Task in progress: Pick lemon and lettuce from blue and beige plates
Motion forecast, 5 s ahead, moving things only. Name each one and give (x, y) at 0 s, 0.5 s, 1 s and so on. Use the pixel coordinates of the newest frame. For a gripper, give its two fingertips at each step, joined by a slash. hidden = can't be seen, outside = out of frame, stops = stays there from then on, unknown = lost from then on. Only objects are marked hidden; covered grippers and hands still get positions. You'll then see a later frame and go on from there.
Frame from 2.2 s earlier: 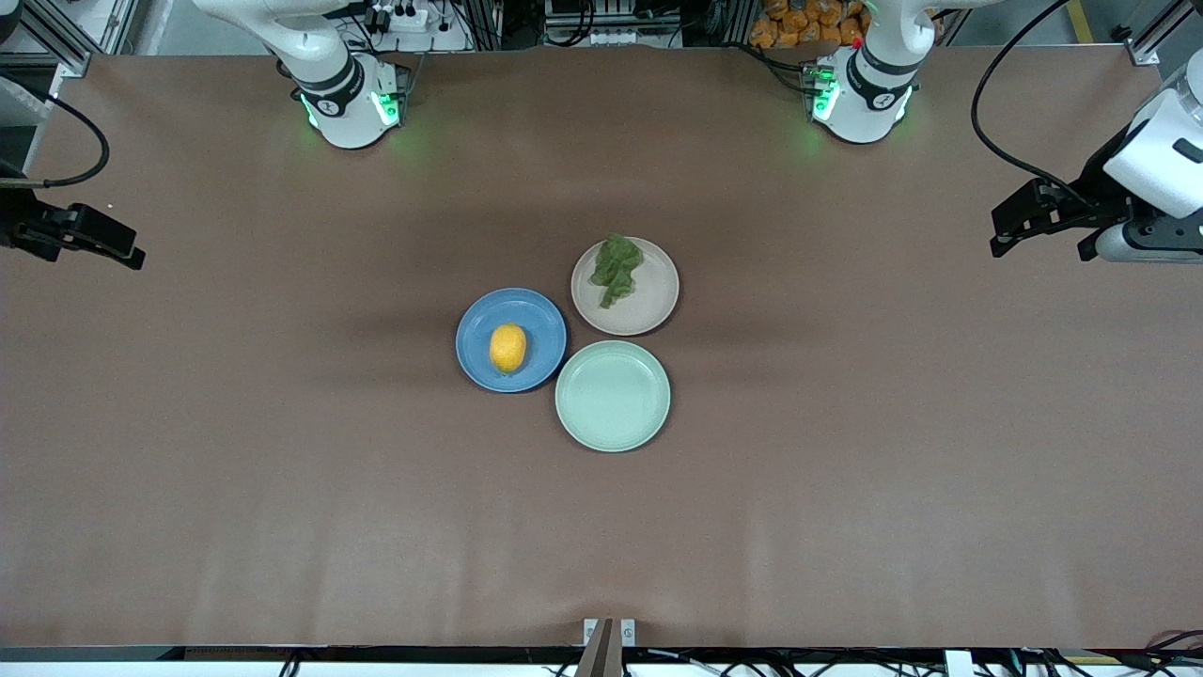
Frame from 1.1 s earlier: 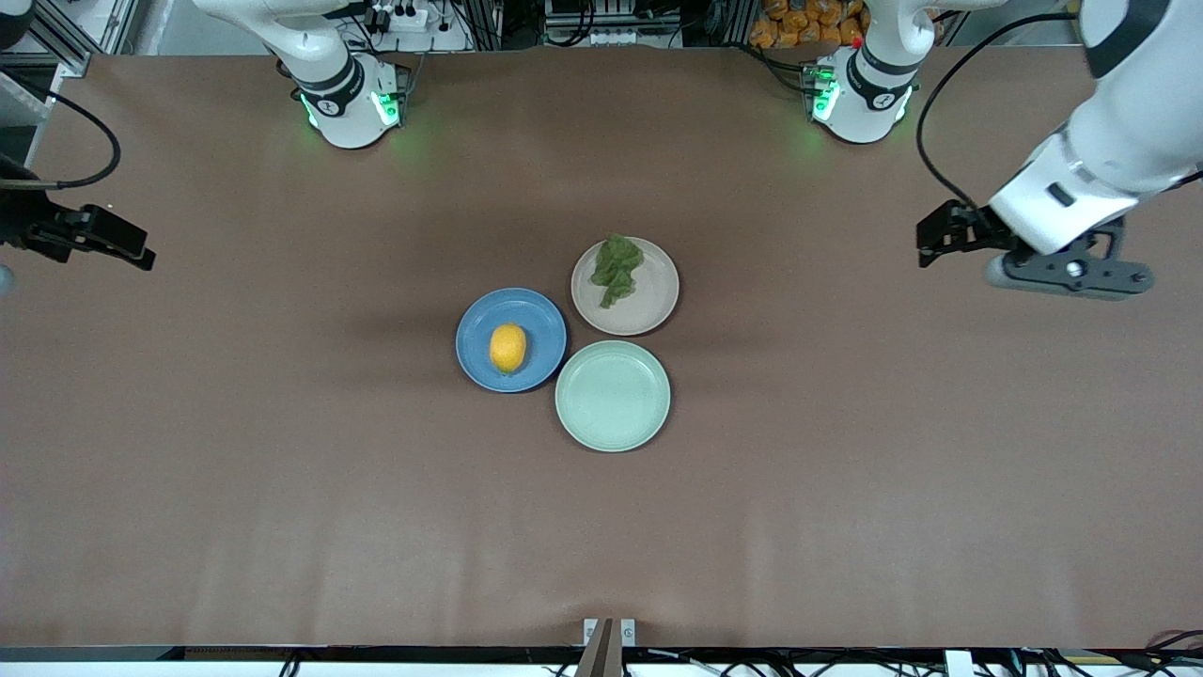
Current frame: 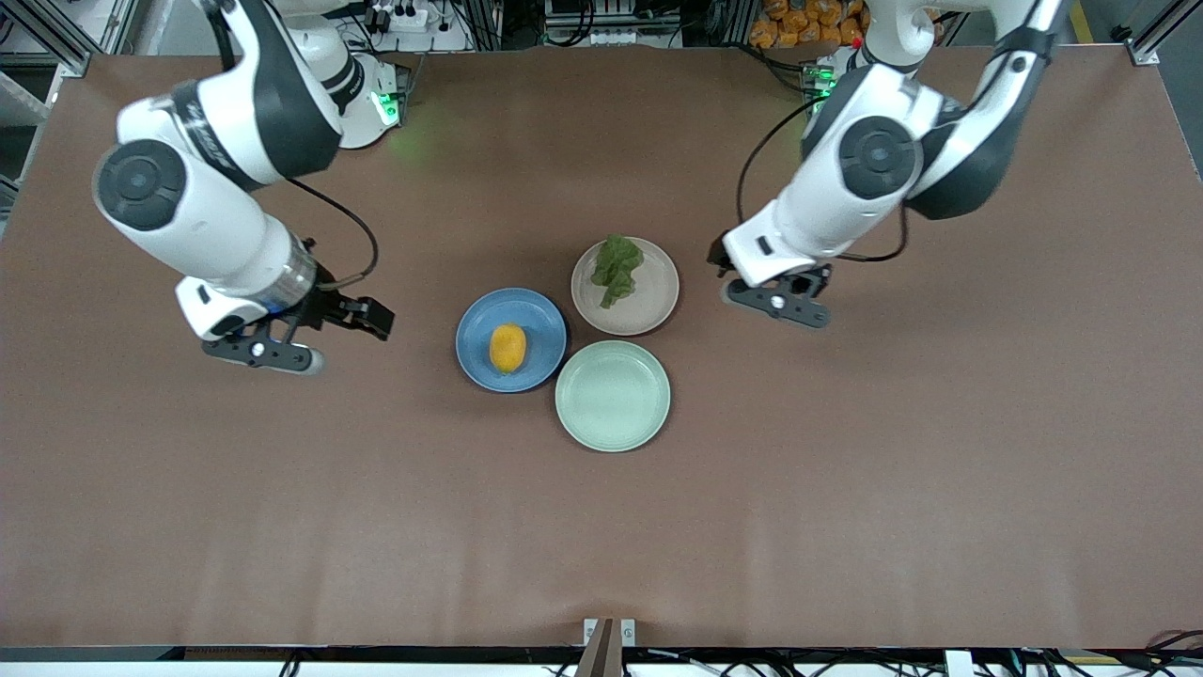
yellow lemon: (508, 348) (508, 348) (508, 348) (508, 348) (508, 348) (508, 348) (508, 348) (508, 348) (508, 348) (486, 351) (445, 356)
robot's left gripper: (721, 274)/(779, 292) (644, 259)/(696, 274) (608, 262)/(655, 275) (594, 263)/(640, 274) (594, 263)/(640, 273) (592, 258)/(637, 268) (604, 262)/(627, 267) (613, 267)/(614, 267) (622, 268)/(624, 268) (666, 300)/(668, 300) (748, 343)/(750, 343)
robot's right gripper: (324, 324)/(385, 334) (387, 336)/(442, 349) (425, 345)/(478, 357) (454, 354)/(504, 368) (471, 356)/(518, 370) (478, 348)/(524, 363) (485, 349)/(529, 364) (487, 347)/(531, 361) (499, 350)/(526, 359) (491, 355)/(519, 364) (458, 354)/(488, 363)

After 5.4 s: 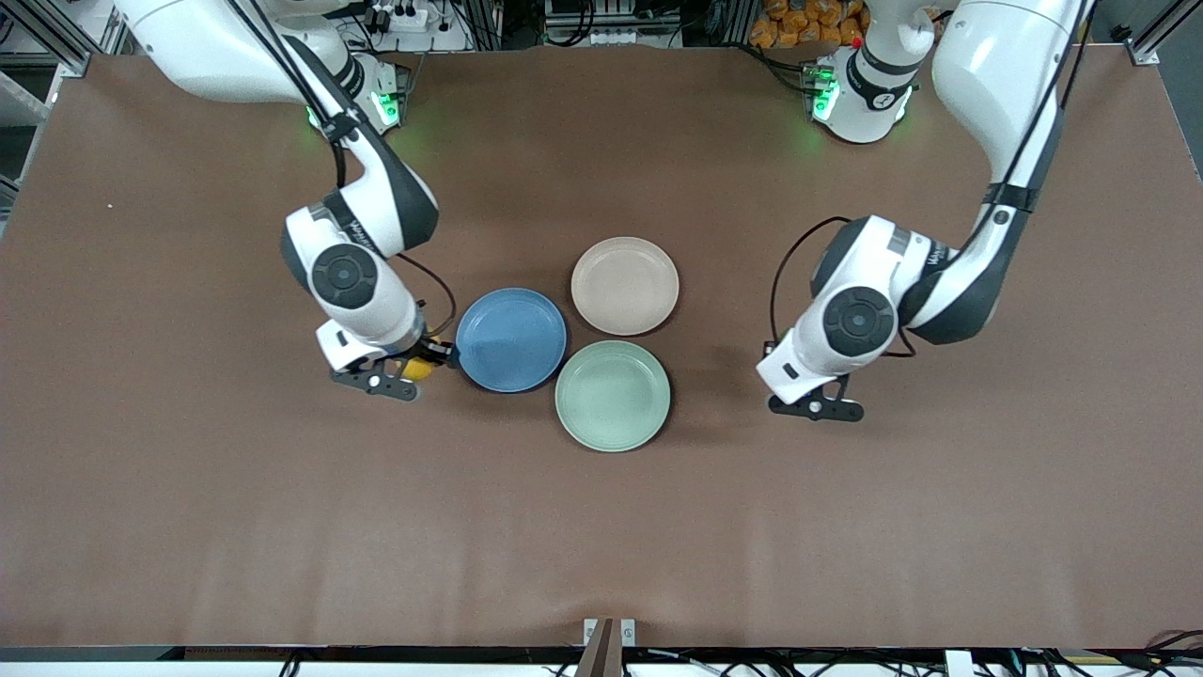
yellow lemon: (415, 359) (348, 355) (303, 351) (288, 347) (292, 345) (301, 349) stops
robot's left gripper: (798, 363)/(800, 363) (844, 392)/(846, 393) (860, 420)/(862, 421) (852, 423)/(879, 429) (829, 418)/(881, 421) (846, 412)/(902, 415) (882, 395)/(940, 399) (900, 329)/(955, 335) (915, 311)/(974, 317) (943, 339)/(1011, 347) (970, 319)/(1048, 328)
robot's right gripper: (404, 354)/(435, 362) (339, 349)/(371, 354) (285, 348)/(318, 350) (278, 348)/(309, 348) (281, 347)/(312, 347) (295, 354)/(324, 353) (301, 359)/(329, 358) (285, 356)/(333, 356) (264, 352)/(315, 353) (227, 342)/(284, 343) (158, 327)/(224, 327)

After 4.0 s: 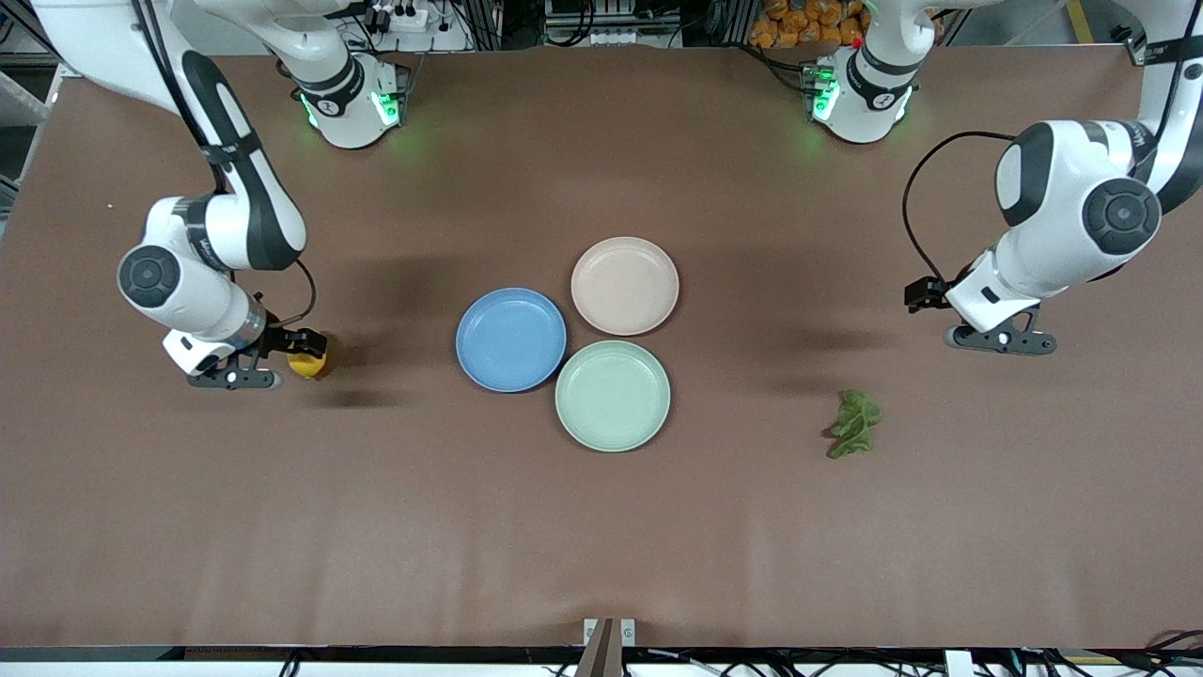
robot's left gripper: (913, 310)/(971, 315) (939, 337)/(1007, 345) (966, 325)/(1043, 334) (993, 266)/(1076, 276) (991, 246)/(1074, 257) (995, 243)/(1077, 254) stops
robot's right gripper: (266, 353)/(317, 353) (233, 344)/(289, 345) (164, 327)/(230, 327) (85, 292)/(160, 293) (52, 280)/(132, 284) (38, 277)/(118, 283) (41, 275)/(121, 281) (61, 262)/(139, 268) (64, 260)/(143, 266) (68, 260)/(146, 266) (78, 261)/(155, 265)

